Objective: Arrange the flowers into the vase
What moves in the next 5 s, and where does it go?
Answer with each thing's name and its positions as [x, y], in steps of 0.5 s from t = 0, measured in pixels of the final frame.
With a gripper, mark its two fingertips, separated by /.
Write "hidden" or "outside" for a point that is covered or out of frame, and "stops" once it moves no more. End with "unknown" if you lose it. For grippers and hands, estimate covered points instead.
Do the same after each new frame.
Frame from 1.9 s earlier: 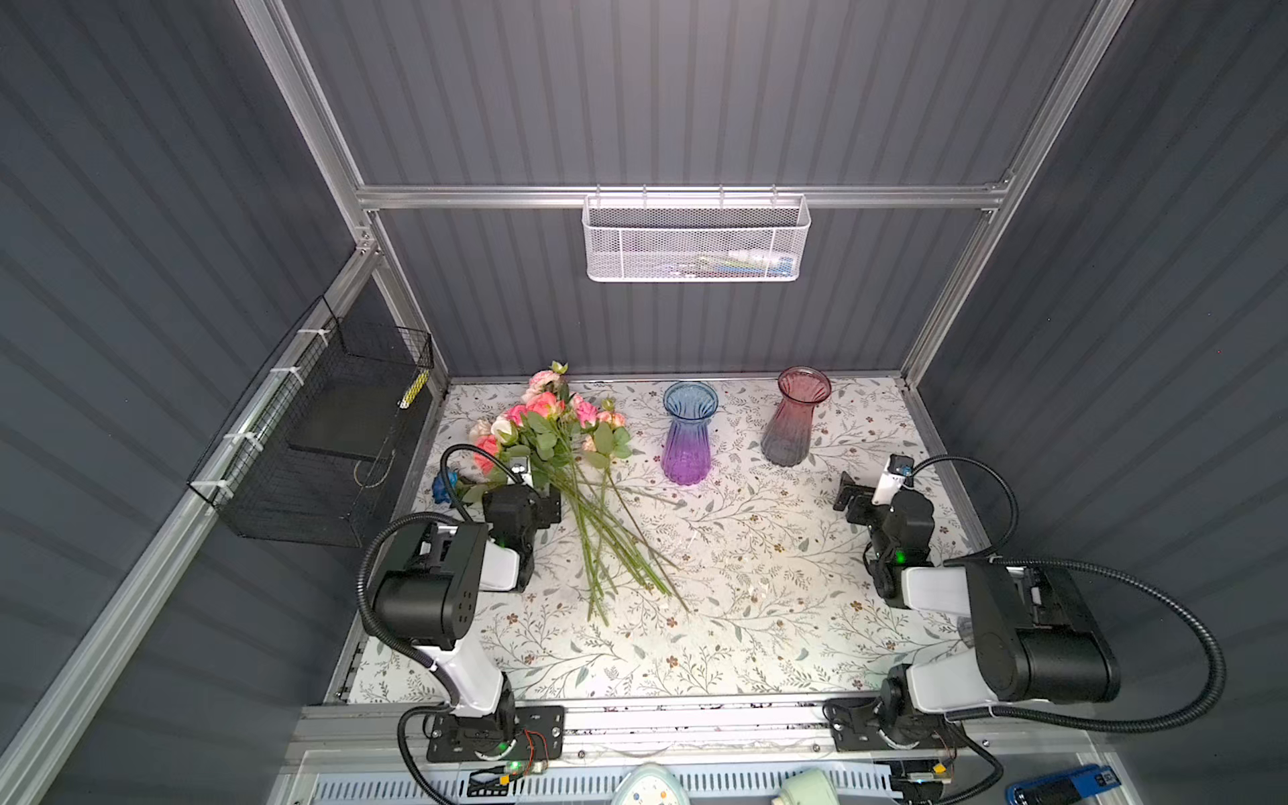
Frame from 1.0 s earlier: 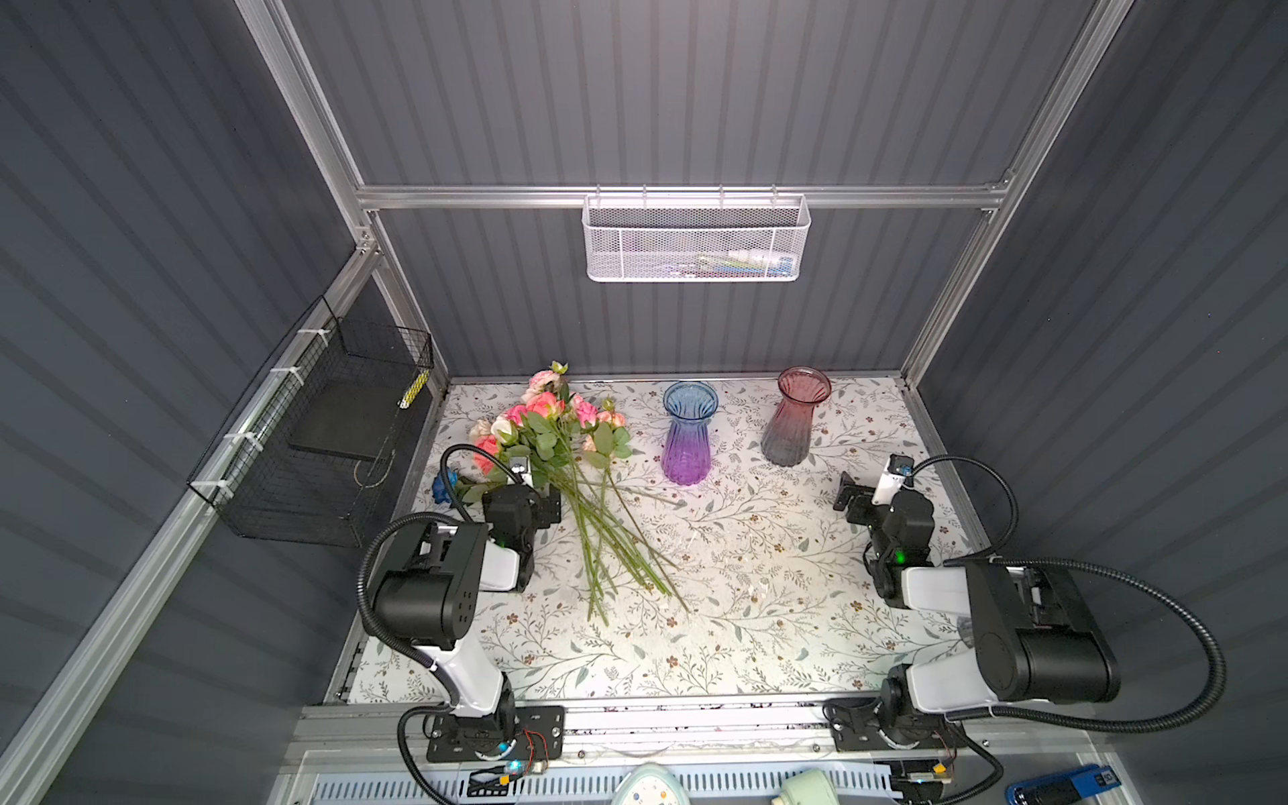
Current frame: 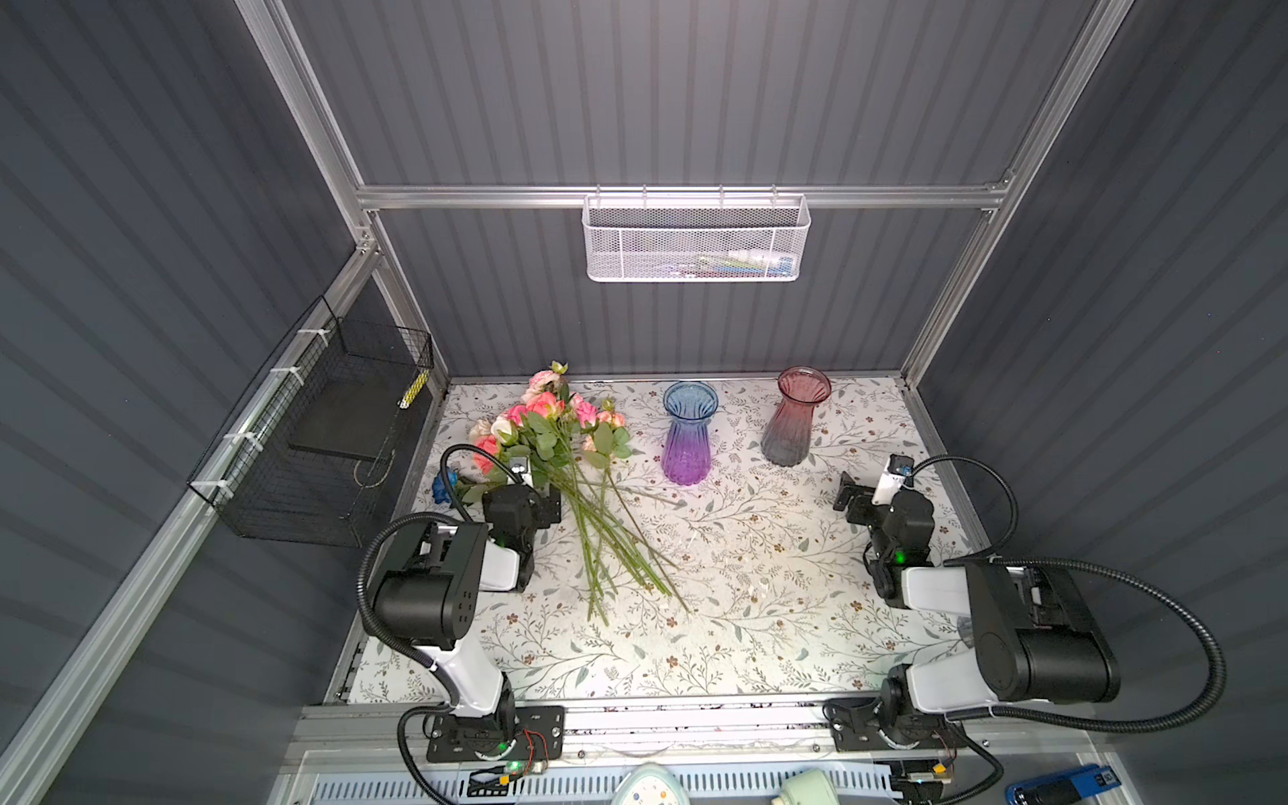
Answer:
robot's left gripper: [503, 488]/[551, 487] [504, 489]/[551, 488] [496, 479]/[545, 477] [461, 417]/[518, 406] [486, 456]/[528, 435] [513, 484]/[552, 465] [529, 488]/[564, 471] [533, 489]/[568, 472] stops
robot's right gripper: [843, 474]/[892, 482] [843, 474]/[892, 482] [845, 452]/[896, 459] [877, 389]/[930, 412] [845, 419]/[862, 429] [808, 380]/[834, 389] [818, 381]/[841, 389] [815, 383]/[833, 389] [814, 394]/[824, 398] [808, 393]/[813, 395] [808, 404]/[812, 406]

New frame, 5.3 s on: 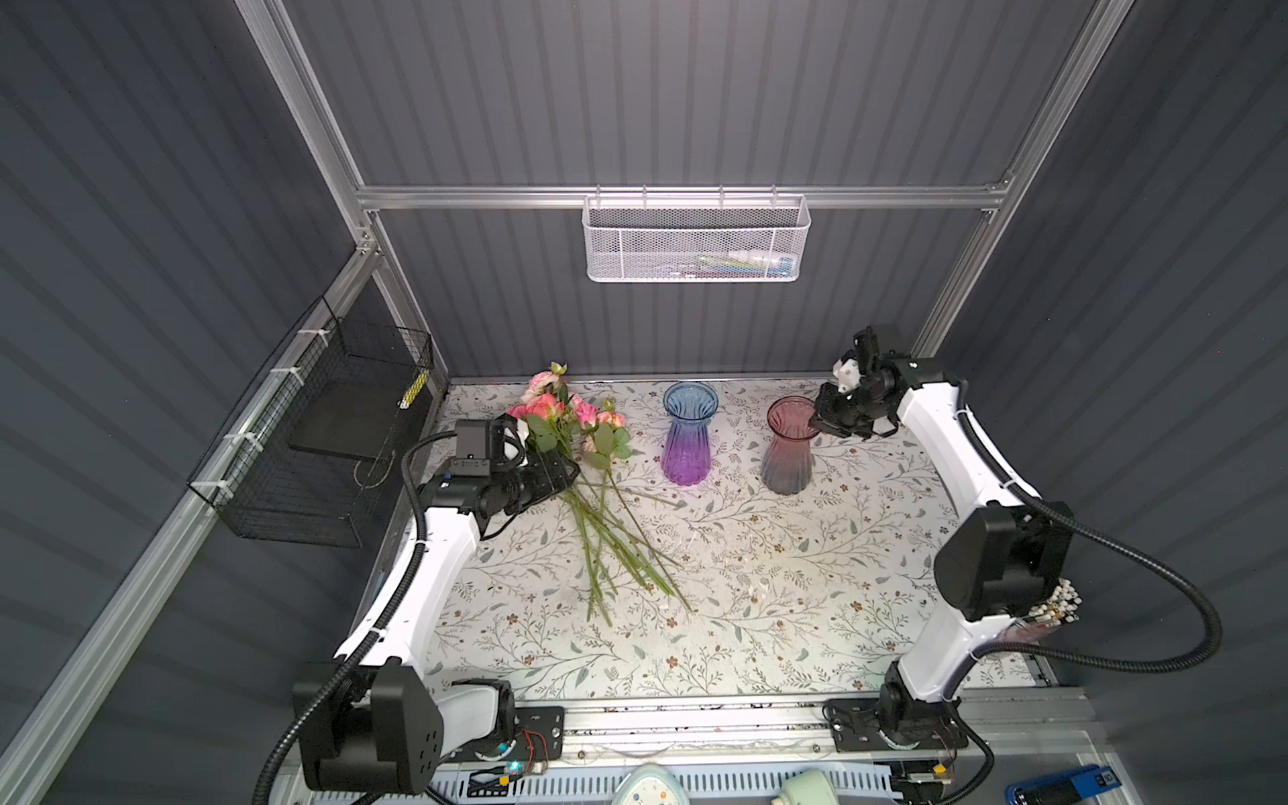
red ribbed glass vase: [791, 445] [772, 484] [759, 513] stops
large coral rose: [584, 477] [584, 477] [584, 477] [584, 477] [584, 477] [585, 455] [597, 402] [626, 312] [738, 268] [800, 342] [804, 391]
robot's left gripper: [546, 486]/[578, 468] [561, 500]/[594, 486] [562, 496]/[593, 486] [579, 490]/[595, 482] [585, 488]/[594, 482] [592, 479]/[594, 478] [589, 427]/[591, 426] [610, 359]/[612, 359] [746, 322]/[748, 323] [787, 382]/[789, 384] [785, 444]/[786, 445]
robot's right gripper: [808, 423]/[812, 425] [782, 491]/[786, 492] [772, 482]/[789, 487] [801, 466]/[819, 469] [816, 468]/[829, 470] [817, 475]/[829, 476] [815, 475]/[829, 476] [809, 476]/[839, 484] [813, 484]/[837, 496] stops

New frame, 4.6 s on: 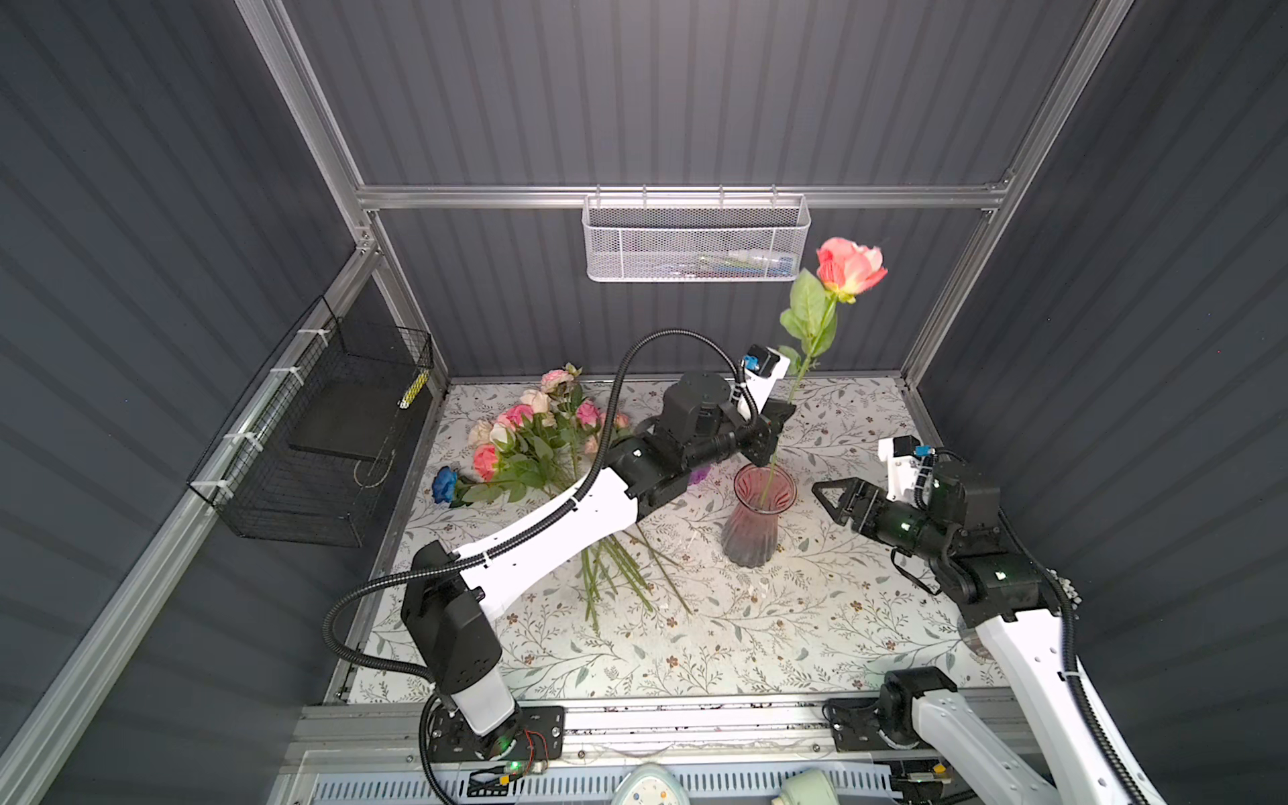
large coral rose: [809, 362] [803, 398] stops
pale pink multi-bloom flower stem: [580, 455] [580, 455] [580, 455] [580, 455] [580, 455] [580, 455] [581, 455] [583, 455] [587, 449] [597, 425] [605, 398]
robot's left gripper: [791, 405]/[793, 407] [784, 444]/[786, 445] [774, 449]/[786, 459] [701, 439]/[728, 455] [565, 460]/[578, 458] [574, 467]/[581, 466] [571, 467]/[577, 467] [572, 470]/[584, 470] [583, 471]/[585, 471] [600, 426]/[602, 426] [611, 403]/[613, 403]

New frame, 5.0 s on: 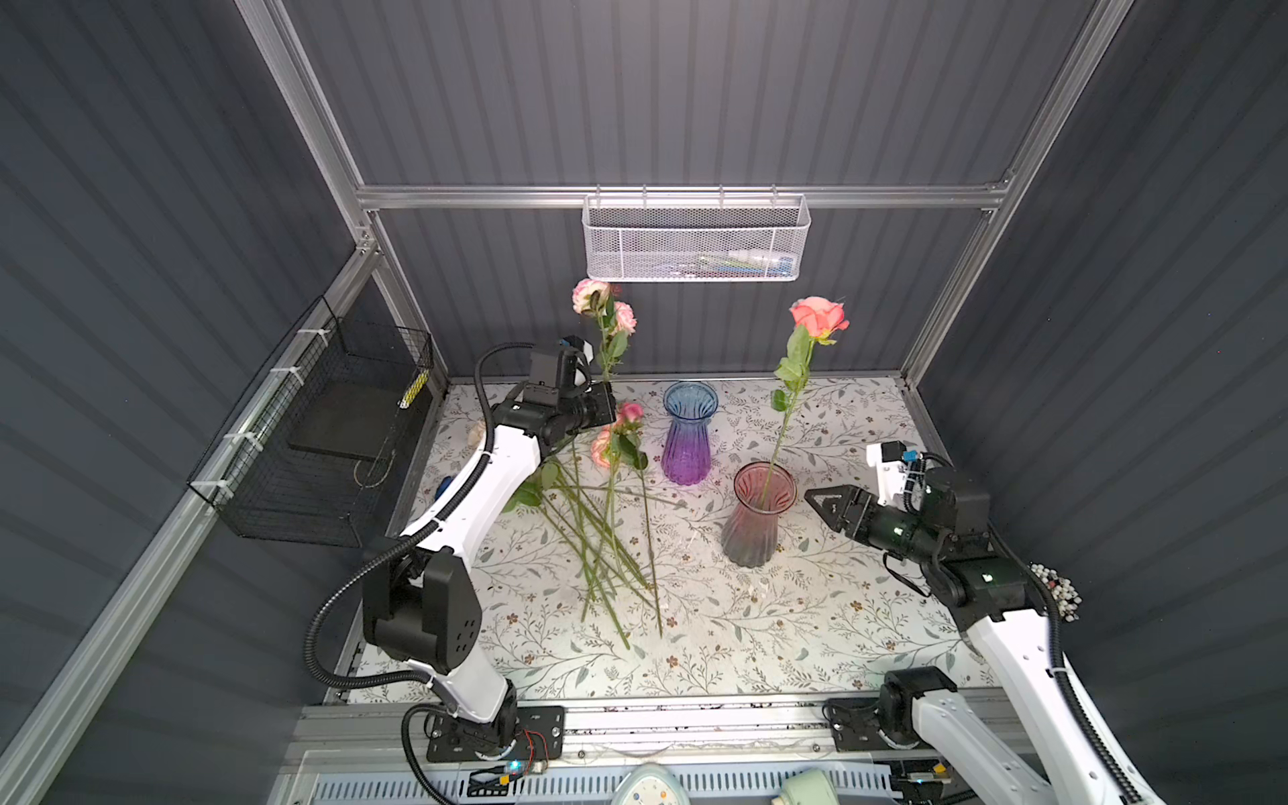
pale pink multi-bloom flower stem: [606, 396] [597, 361] [611, 323] [718, 274] [781, 218] [817, 240] [821, 346] [824, 376] stops
robot's left gripper: [611, 401]/[613, 401] [605, 397]/[607, 396] [613, 384]/[615, 385] [702, 364]/[704, 366] [772, 302]/[774, 305] [795, 325]/[797, 327] [796, 414]/[798, 416] [792, 437]/[794, 439] [786, 445]/[796, 456] [772, 448]/[784, 461] [696, 448]/[720, 460]

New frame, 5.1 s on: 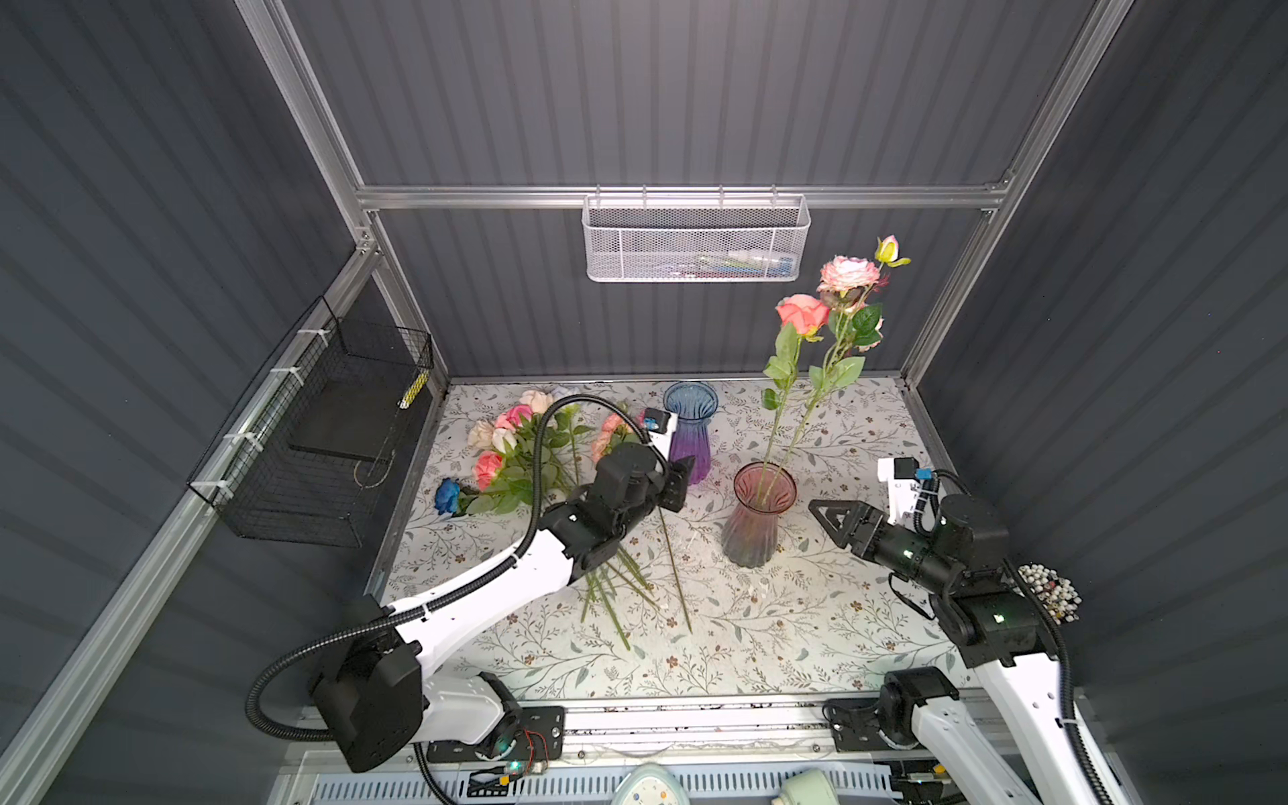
bright pink rose: [658, 503] [658, 503] [660, 505] [652, 491] [634, 438] [604, 382] [671, 308] [778, 293] [816, 341] [819, 395] [820, 422]
robot's left gripper: [668, 450]/[692, 458] [649, 508]/[666, 509] [660, 517]/[668, 517] [658, 498]/[660, 498] [628, 471]/[630, 470] [602, 446]/[604, 446] [658, 377]/[660, 378] [762, 364]/[764, 366] [792, 391]/[794, 393] [788, 445]/[790, 446] [782, 456]/[787, 461]

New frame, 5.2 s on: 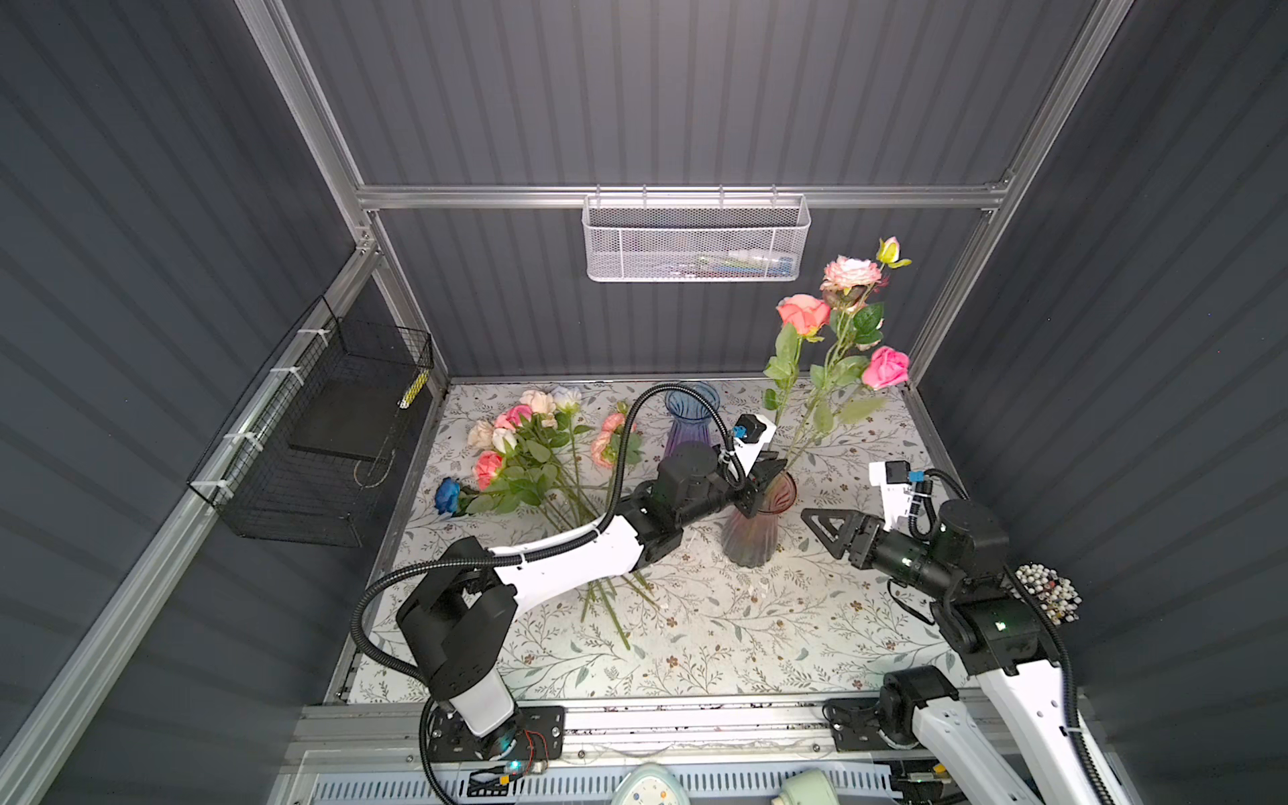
bright pink rose: [570, 493] [570, 493] [570, 493] [570, 493] [570, 493] [570, 492] [572, 491] [576, 479] [569, 445] [570, 383] [608, 324]
robot's left gripper: [779, 456]/[787, 463] [760, 454]/[770, 462] [608, 455]/[627, 455] [564, 488]/[581, 482] [575, 488]/[585, 483] [574, 486]/[588, 479] [574, 490]/[583, 486] [581, 482]/[582, 481] [584, 459]/[586, 458] [582, 402]/[584, 401] [652, 363]/[654, 364]

